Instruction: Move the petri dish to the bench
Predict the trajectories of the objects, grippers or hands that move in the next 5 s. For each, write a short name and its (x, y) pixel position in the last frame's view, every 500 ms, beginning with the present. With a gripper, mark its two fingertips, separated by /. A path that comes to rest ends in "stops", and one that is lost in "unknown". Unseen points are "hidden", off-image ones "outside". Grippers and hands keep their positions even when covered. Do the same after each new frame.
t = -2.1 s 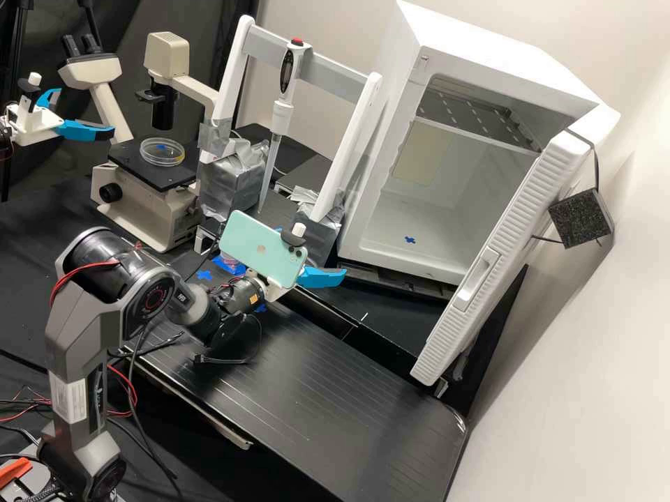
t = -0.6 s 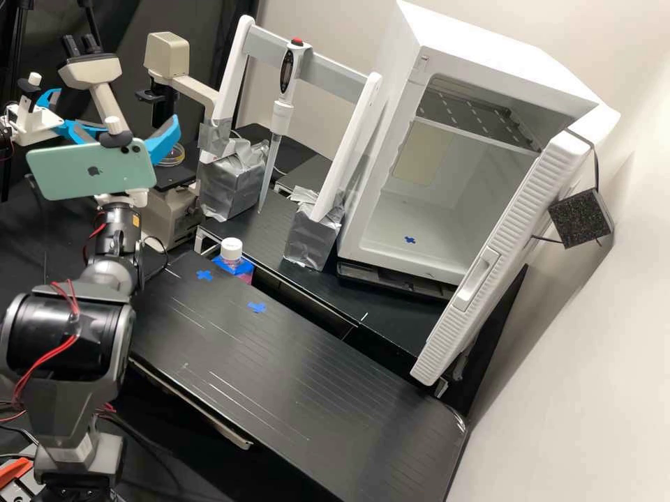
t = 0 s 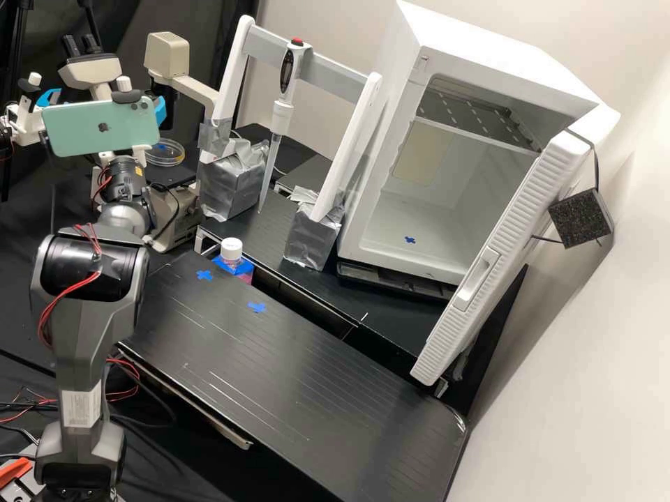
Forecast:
robot's right gripper: (162, 103)/(78, 106) (165, 115)/(86, 117) (176, 129)/(102, 125) (188, 139)/(118, 131) (192, 151)/(124, 141) (182, 153)/(139, 146) (186, 154)/(143, 147) (187, 154)/(144, 147) (189, 152)/(146, 145) (185, 155)/(141, 150) (183, 148)/(135, 143)

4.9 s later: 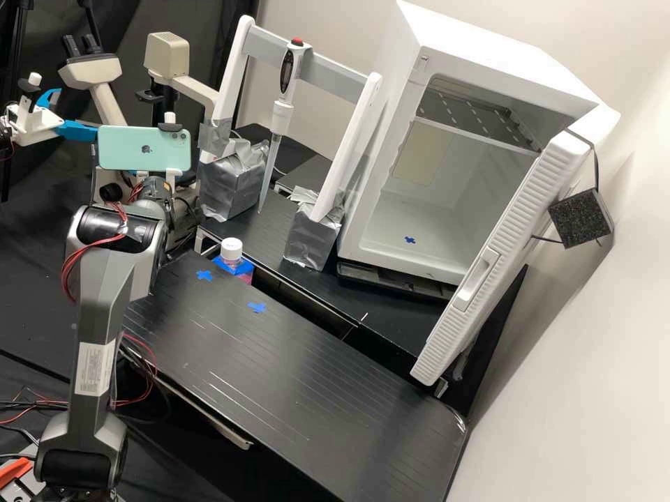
clear petri dish: hidden hidden hidden (241, 241) (253, 277) (262, 294) (263, 296) (264, 301) (262, 303) stops
robot's right gripper: (184, 152)/(138, 147) (186, 150)/(134, 145) (226, 192)/(173, 182) (270, 250)/(223, 229) (286, 296)/(243, 271) (288, 305)/(246, 280) (291, 310)/(249, 285) (290, 312)/(247, 287) (299, 325)/(231, 285) (301, 323)/(233, 283) (287, 257)/(210, 222)

